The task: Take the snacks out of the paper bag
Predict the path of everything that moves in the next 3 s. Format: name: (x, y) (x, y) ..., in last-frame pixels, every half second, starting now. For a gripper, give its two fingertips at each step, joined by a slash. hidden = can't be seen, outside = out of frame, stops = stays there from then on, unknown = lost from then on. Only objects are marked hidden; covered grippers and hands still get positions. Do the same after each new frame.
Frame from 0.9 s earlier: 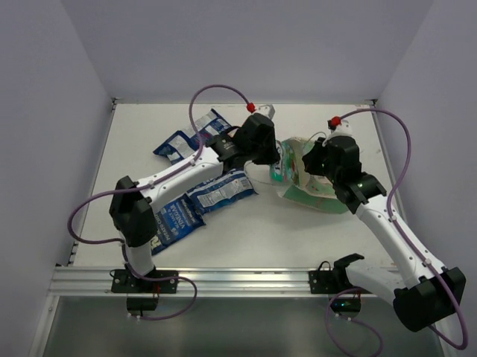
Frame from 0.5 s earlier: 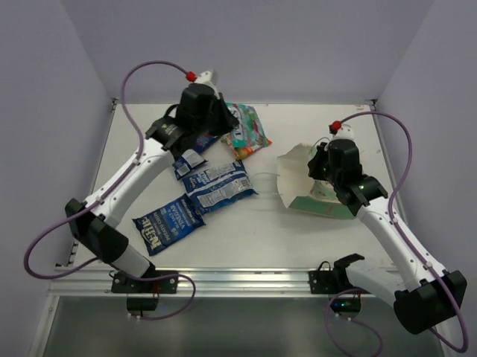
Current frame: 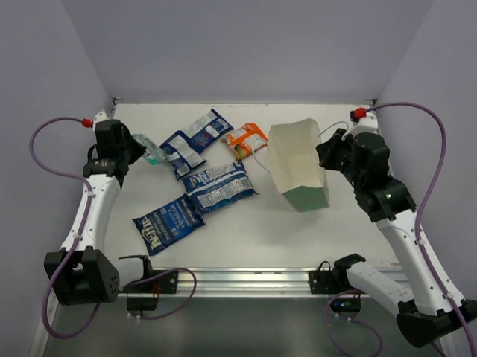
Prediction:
teal candy packet: (151, 150) (144, 181) (141, 187) stops
green paper bag: (299, 164) (304, 153) (306, 139) (314, 143) (317, 141) stops
robot's left gripper: (141, 146)/(141, 146) (117, 179)/(135, 160) (92, 152)/(120, 138) (96, 142)/(127, 131) (97, 134)/(129, 124) (58, 108)/(102, 101) (6, 127)/(55, 113)
robot's right gripper: (319, 146)/(319, 146) (325, 134)/(325, 134) (331, 110)/(331, 110) (335, 126)/(337, 127) (338, 117)/(360, 130) (398, 110)/(437, 119) (445, 151)/outside

